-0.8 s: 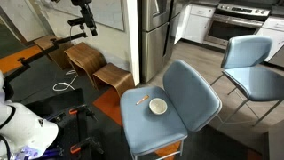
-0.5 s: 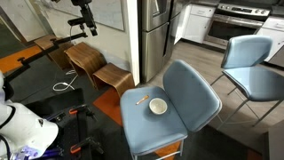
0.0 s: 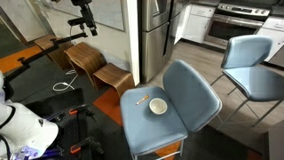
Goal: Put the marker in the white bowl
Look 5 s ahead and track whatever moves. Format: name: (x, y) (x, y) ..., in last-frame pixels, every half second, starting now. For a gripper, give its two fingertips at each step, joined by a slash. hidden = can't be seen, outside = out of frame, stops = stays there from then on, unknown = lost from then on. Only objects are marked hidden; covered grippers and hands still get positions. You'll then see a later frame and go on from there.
gripper: (96, 35)/(95, 28) (109, 44)/(108, 36) (123, 68)/(118, 59) (135, 85)/(128, 76) (142, 93)/(135, 85) (146, 97)/(139, 89) (146, 100)/(140, 92) (147, 101)/(141, 95) (145, 101)/(142, 98) (145, 100)/(144, 99) (146, 98)/(145, 97)

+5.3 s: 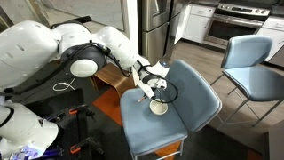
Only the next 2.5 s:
orange marker: (144, 97) (150, 100) (154, 102) (157, 107) stops
gripper: (146, 98)/(145, 97) (151, 100)/(151, 99) (157, 102)/(156, 101) (161, 103)/(157, 97) (152, 100)/(146, 90) (146, 92)/(141, 82)

